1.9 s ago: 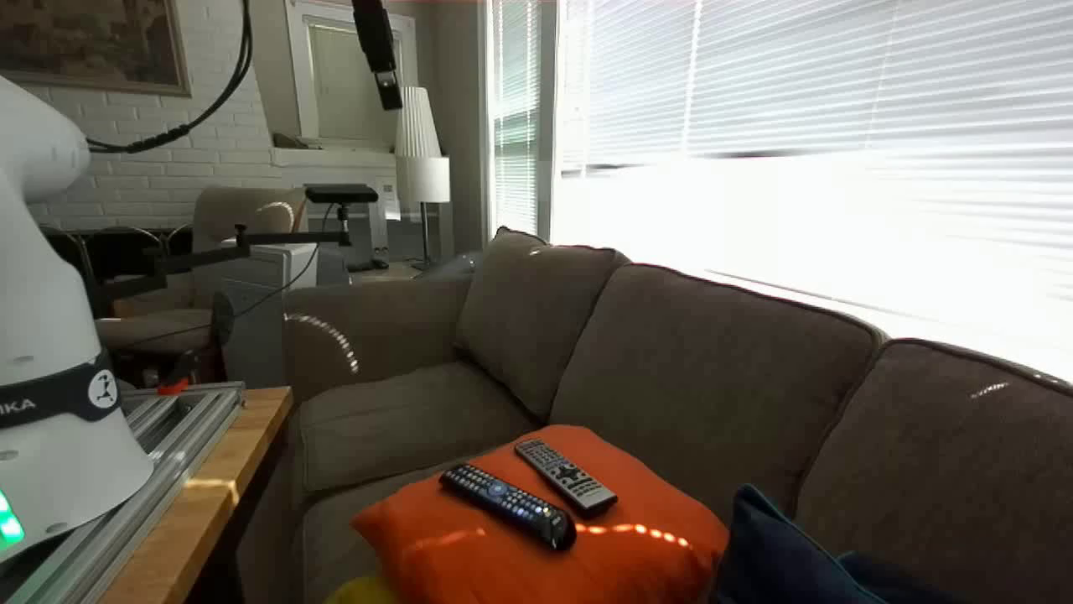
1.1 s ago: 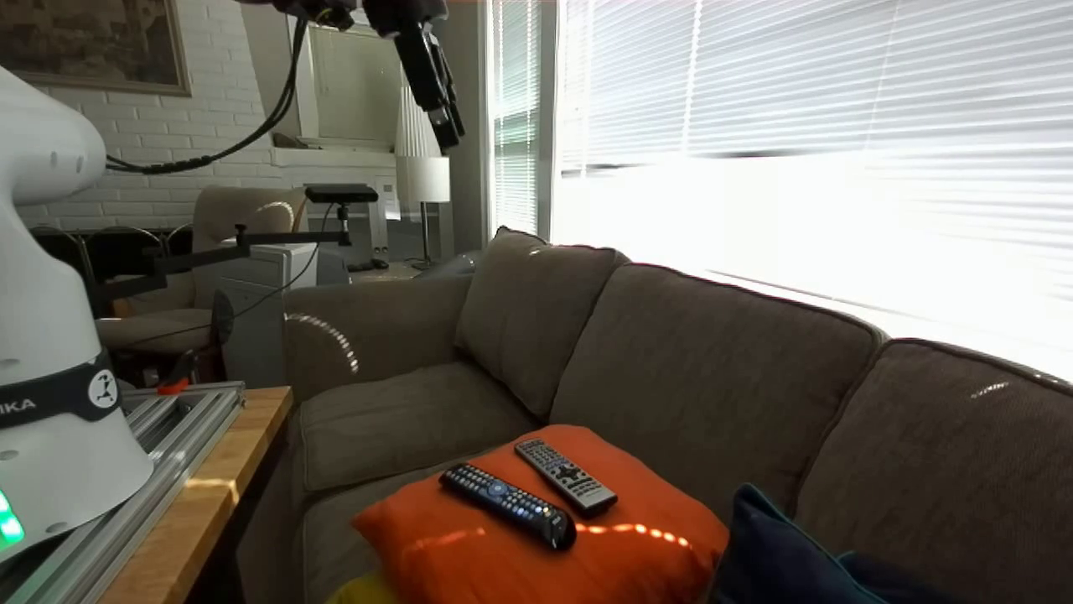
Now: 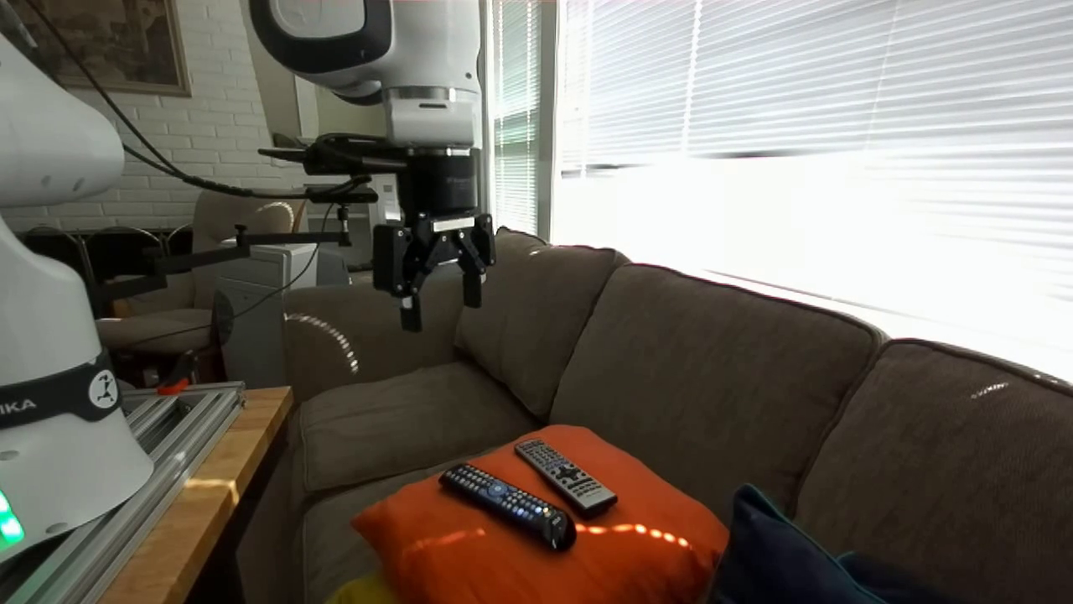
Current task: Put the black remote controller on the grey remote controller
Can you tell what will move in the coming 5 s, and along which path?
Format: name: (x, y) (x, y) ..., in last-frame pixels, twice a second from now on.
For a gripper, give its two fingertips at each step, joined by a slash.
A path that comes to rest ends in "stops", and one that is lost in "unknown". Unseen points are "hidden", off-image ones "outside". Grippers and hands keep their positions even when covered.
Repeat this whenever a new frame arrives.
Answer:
black remote controller: (508, 505) (508, 505) (508, 505) (508, 505) (508, 505) (508, 505) (508, 505) (508, 505) (508, 501) (502, 492) (509, 462)
gripper: (416, 329)/(472, 308) (415, 352)/(472, 330) (420, 414)/(471, 382) (455, 451)/(496, 407) (451, 503)/(490, 455) (455, 499)/(492, 452) (467, 506)/(498, 460) (487, 527)/(513, 479) (504, 520)/(523, 479) (503, 517)/(517, 490) (503, 483)/(515, 458)

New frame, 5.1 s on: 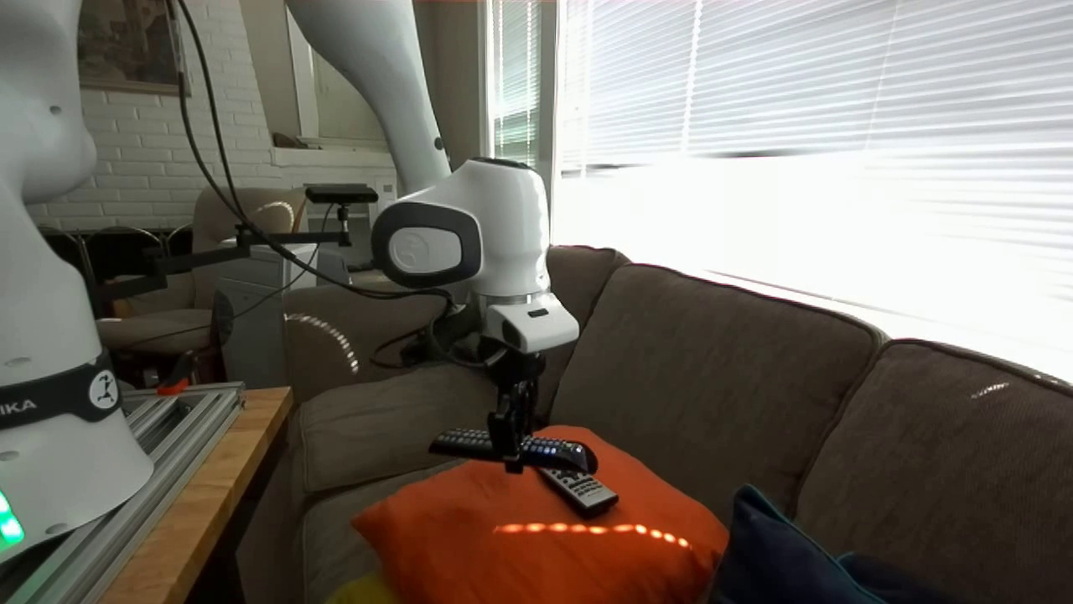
black remote controller: (515, 450) (529, 410) (536, 419) (541, 419) (545, 430) (543, 444) (548, 451) (552, 458) stops
gripper: (515, 470)/(525, 445) (539, 426)/(536, 404) (551, 437)/(542, 416) (556, 435)/(546, 414) (572, 438)/(555, 420) (566, 452)/(545, 434) (574, 458)/(550, 442) (579, 462)/(553, 444) (593, 459)/(551, 432) (596, 430)/(556, 404) (577, 362)/(539, 339)

